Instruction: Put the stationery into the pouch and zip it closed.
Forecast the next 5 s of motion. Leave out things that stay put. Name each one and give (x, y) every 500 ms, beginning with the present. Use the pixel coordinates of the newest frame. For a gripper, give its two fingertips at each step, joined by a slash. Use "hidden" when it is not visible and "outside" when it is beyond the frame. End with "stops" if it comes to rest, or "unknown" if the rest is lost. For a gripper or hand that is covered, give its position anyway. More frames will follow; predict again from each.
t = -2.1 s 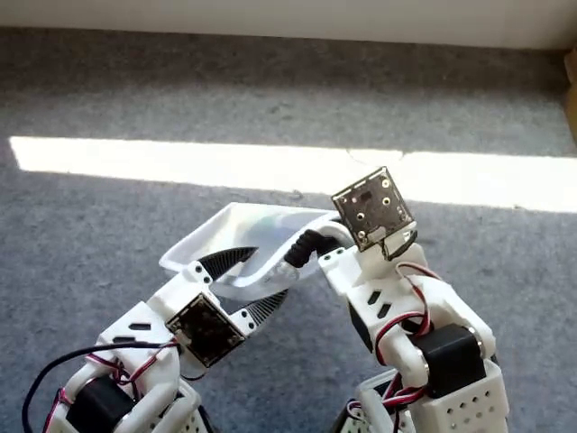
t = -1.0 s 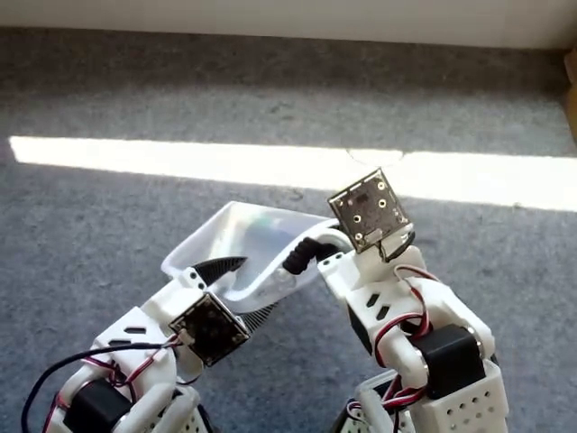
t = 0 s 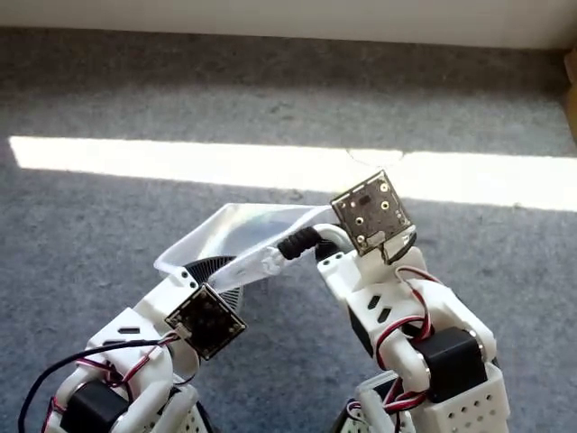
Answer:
translucent white zipper pouch: (242, 245) (242, 230) (227, 216) (227, 216) (227, 216) (227, 216) (231, 216) (227, 217) (223, 218) (221, 216) (222, 212)
white cable zipper pull with black wrap: (318, 240) (313, 262) (255, 263) (236, 260) (238, 255) (240, 253) (253, 254) (255, 255) (255, 256) (270, 241) (288, 218)
left gripper: (236, 257)/(243, 270) (219, 251)/(231, 257) (202, 234)/(215, 238) (202, 234)/(215, 238) (202, 234)/(215, 238) (202, 234)/(215, 237) (212, 233)/(225, 239) (208, 234)/(221, 240) (204, 236)/(215, 242) stops
right gripper: (316, 242)/(328, 231) (319, 268)/(334, 256) (279, 294)/(311, 254) (231, 278)/(263, 237) (210, 256)/(245, 221) (224, 244)/(248, 218) (239, 254)/(256, 227) (240, 255)/(256, 230) (240, 255)/(255, 231) (245, 237)/(261, 211) (254, 213)/(271, 187)

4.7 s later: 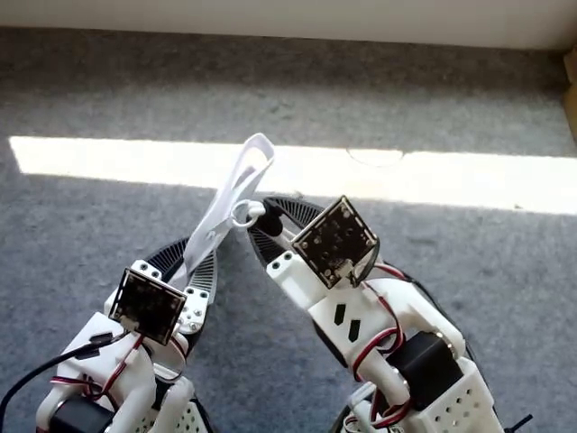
translucent white zipper pouch: (222, 215) (222, 210) (218, 208) (224, 207) (230, 207) (234, 207) (227, 203) (229, 213) (248, 242) (259, 265) (271, 288)
white cable zipper pull with black wrap: (280, 231) (294, 210) (301, 187) (319, 151) (334, 142) (343, 137) (334, 123) (329, 154) (336, 256) (341, 271) (345, 287)
left gripper: (204, 235)/(215, 241) (204, 234)/(215, 240) (200, 232)/(210, 239) (201, 230)/(211, 235) (206, 231)/(215, 235) (208, 231)/(218, 235) (203, 230)/(212, 234) (201, 231)/(221, 241) (206, 236)/(252, 262) (196, 225)/(247, 248) (186, 214)/(242, 234)
right gripper: (248, 225)/(264, 198) (258, 206)/(276, 180) (264, 177)/(283, 153) (288, 138)/(308, 122) (306, 138)/(324, 121) (315, 137)/(334, 119) (353, 138)/(392, 131) (383, 142)/(438, 144) (390, 148)/(447, 153) (387, 185)/(438, 186) (384, 222)/(428, 218)

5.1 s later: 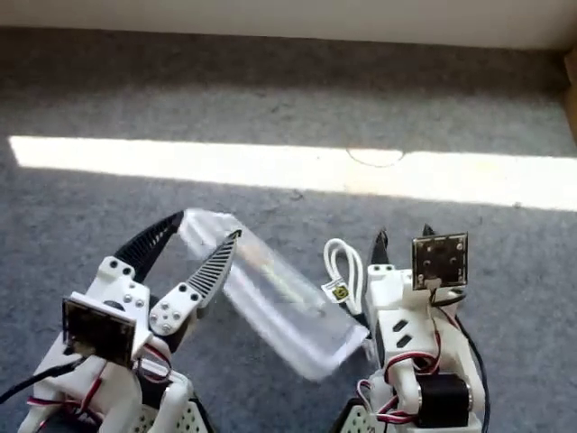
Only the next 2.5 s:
translucent white zipper pouch: (273, 292) (269, 304) (265, 316) (262, 326) stops
left gripper: (184, 212)/(241, 231) (190, 224)/(230, 237) (197, 236)/(219, 243) (197, 247)/(206, 248) (173, 252)/(181, 253) (166, 266)/(174, 267)
right gripper: (383, 229)/(426, 225) (378, 252)/(410, 248) (372, 274)/(394, 272) (368, 293)/(381, 291) (369, 298)/(381, 297) (370, 300)/(381, 298)

